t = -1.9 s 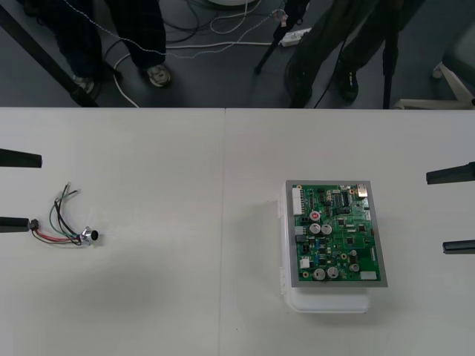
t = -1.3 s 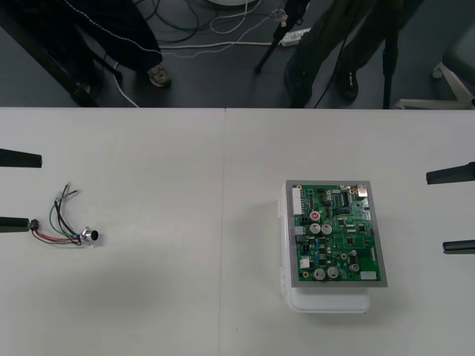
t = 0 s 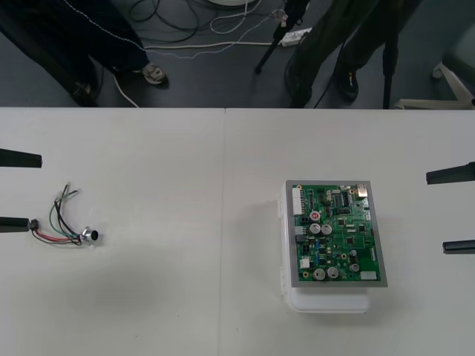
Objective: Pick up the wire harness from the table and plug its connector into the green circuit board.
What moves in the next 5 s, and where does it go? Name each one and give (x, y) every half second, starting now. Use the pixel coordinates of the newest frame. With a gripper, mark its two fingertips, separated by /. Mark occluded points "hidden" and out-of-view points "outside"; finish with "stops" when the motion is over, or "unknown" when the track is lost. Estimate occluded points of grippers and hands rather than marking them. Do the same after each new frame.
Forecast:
robot's left gripper: (26, 220)/(38, 164) (26, 220)/(38, 164) (35, 240)/(48, 185) (36, 246)/(49, 192) (31, 247)/(47, 191) (12, 265)/(48, 218) (25, 251)/(62, 219) (47, 225)/(85, 220) (69, 208)/(96, 233) (77, 216)/(95, 250) (84, 205)/(88, 244)
robot's right gripper: (444, 244)/(429, 183) (444, 244)/(429, 183) (444, 245)/(429, 183) (444, 245)/(429, 183) (444, 245)/(429, 183) (440, 261)/(423, 200) (447, 266)/(427, 203) (429, 257)/(416, 199) (413, 245)/(405, 188) (400, 252)/(391, 194) (403, 270)/(385, 206)

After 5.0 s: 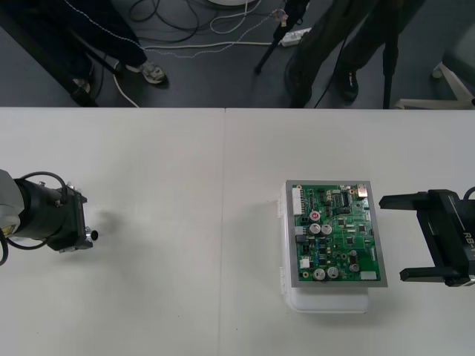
wire harness with connectors: (65, 224) (65, 224) (65, 224) (65, 224) (65, 224) (65, 224) (65, 225) (68, 224) (80, 215) (95, 206) (101, 206)
robot's left gripper: (84, 205)/(88, 244) (96, 215)/(84, 254) (92, 221)/(78, 260) (95, 223)/(81, 262) (96, 223)/(84, 258) (93, 234)/(88, 248) (92, 233)/(87, 248) (98, 228)/(96, 243) (106, 207)/(108, 221) (121, 183)/(126, 194) (112, 177)/(120, 183)
robot's right gripper: (403, 270)/(385, 206) (419, 263)/(402, 199) (419, 271)/(409, 203) (419, 266)/(413, 203) (411, 270)/(403, 205) (406, 274)/(396, 208) (404, 278)/(392, 210) (404, 278)/(392, 210) (407, 277)/(395, 208) (410, 277)/(397, 208) (411, 277)/(398, 208)

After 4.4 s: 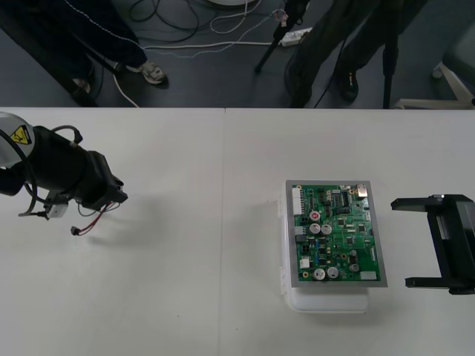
wire harness with connectors: (94, 206) (97, 205) (117, 210) (140, 205) (162, 200) (173, 197) (186, 201) (204, 204) (223, 208) (243, 210) (263, 211)
robot's left gripper: (119, 187)/(124, 199) (113, 178)/(119, 186) (121, 176)/(129, 175) (137, 178)/(143, 167) (153, 176)/(156, 161) (163, 189)/(164, 171) (176, 198)/(176, 178) (194, 198)/(193, 179) (213, 210)/(212, 189) (227, 237)/(226, 216) (239, 225)/(235, 206)
robot's right gripper: (409, 277)/(397, 208) (411, 277)/(398, 208) (411, 277)/(399, 208) (412, 277)/(399, 208) (412, 277)/(399, 208) (412, 277)/(399, 208) (412, 277)/(399, 208) (412, 277)/(399, 208) (413, 276)/(400, 207) (414, 275)/(401, 206) (417, 271)/(405, 202)

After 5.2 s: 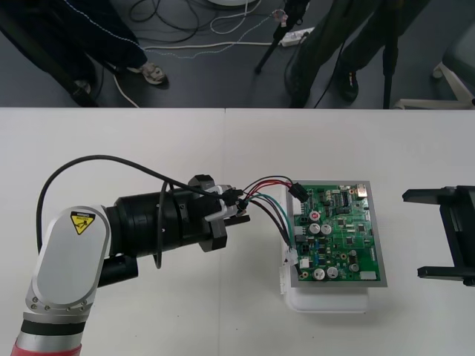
wire harness with connectors: (272, 212) (283, 196) (284, 184) (285, 182) (289, 182) (290, 182) (290, 182) (290, 182) (290, 182) (289, 182) (293, 179)
robot's left gripper: (242, 218)/(238, 200) (253, 204)/(246, 186) (253, 198)/(245, 181) (255, 196)/(248, 179) (260, 197)/(252, 180) (262, 198)/(254, 181) (262, 198)/(254, 181) (262, 198)/(254, 181) (262, 198)/(254, 181) (262, 198)/(254, 181) (271, 211)/(249, 166)
robot's right gripper: (422, 267)/(408, 199) (405, 219)/(403, 163) (386, 194)/(398, 143) (356, 173)/(377, 131) (323, 170)/(353, 133) (304, 166)/(338, 138) (297, 165)/(331, 139) (293, 163)/(329, 138) (304, 153)/(317, 144) (307, 152)/(311, 149) (306, 152)/(310, 149)

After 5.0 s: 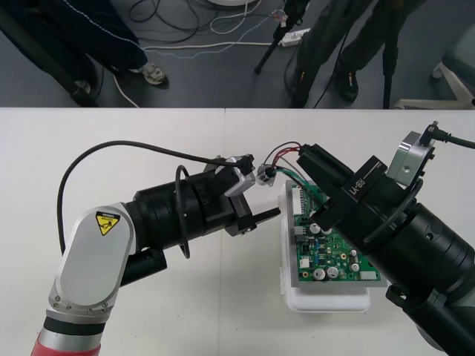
wire harness with connectors: (293, 179) (294, 179) (307, 189) (329, 208) (341, 208) (324, 206) (309, 206) (297, 202) (290, 197) stops
robot's left gripper: (271, 211)/(249, 166) (271, 212)/(249, 166) (247, 222)/(230, 174) (223, 222)/(212, 169) (209, 227)/(208, 168) (221, 231)/(227, 168) (252, 223)/(255, 158) (285, 216)/(282, 151) (295, 213)/(289, 149) (288, 222)/(281, 161) (296, 223)/(289, 162)
robot's right gripper: (306, 152)/(310, 149) (308, 152)/(312, 148) (324, 166)/(327, 160) (357, 187)/(357, 179) (366, 193)/(365, 186) (345, 191)/(343, 183) (320, 190)/(319, 183) (309, 183)/(309, 176) (300, 180)/(300, 173) (303, 178)/(302, 171) (304, 178)/(304, 171)

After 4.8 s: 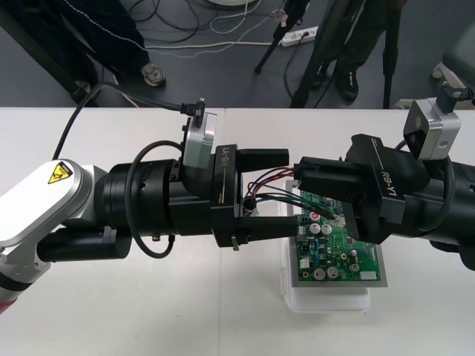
wire harness with connectors: (289, 194) (291, 198) (292, 201) (292, 201) (292, 201) (292, 201) (291, 201) (287, 201) (285, 201) (283, 201) (268, 194)
robot's left gripper: (294, 224)/(286, 163) (299, 220)/(291, 159) (296, 211)/(287, 150) (296, 206)/(287, 144) (295, 207)/(286, 145) (291, 210)/(283, 149) (289, 195)/(284, 160) (287, 178)/(287, 177) (288, 178)/(288, 177) (288, 178)/(288, 177) (265, 163)/(265, 162)
robot's right gripper: (304, 178)/(303, 170) (305, 181)/(305, 174) (306, 183)/(305, 176) (306, 183)/(305, 176) (306, 183)/(305, 176) (306, 183)/(305, 176) (306, 183)/(305, 176) (306, 182)/(306, 175) (307, 187)/(306, 170) (309, 214)/(305, 150) (323, 232)/(314, 173)

